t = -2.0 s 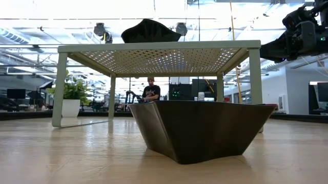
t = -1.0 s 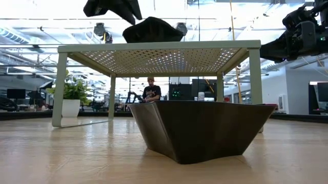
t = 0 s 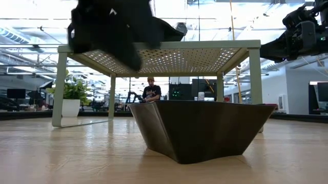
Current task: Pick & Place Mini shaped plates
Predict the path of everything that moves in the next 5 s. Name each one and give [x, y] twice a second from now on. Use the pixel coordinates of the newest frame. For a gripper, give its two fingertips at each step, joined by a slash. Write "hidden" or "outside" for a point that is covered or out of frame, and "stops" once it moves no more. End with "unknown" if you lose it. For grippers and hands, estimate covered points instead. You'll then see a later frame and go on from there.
black star-shaped plate: [200, 130] [200, 130] [200, 130] [190, 131] [186, 131] [182, 116] [170, 76] [159, 37] [154, 20] [155, 30] [155, 30]
robot's left gripper: [145, 64]/[158, 42] [151, 104]/[164, 95] [144, 108]/[156, 100] [145, 126]/[158, 122] [150, 123]/[162, 119] [152, 109]/[153, 109] outside [141, 9]/[141, 8] [138, 27]/[138, 27] [134, 24]/[140, 15] outside

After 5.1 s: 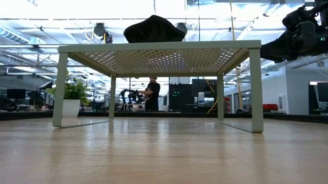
robot's left gripper: outside [97, 20]/[92, 12] [82, 38]/[76, 31] [84, 52]/[81, 46] stops

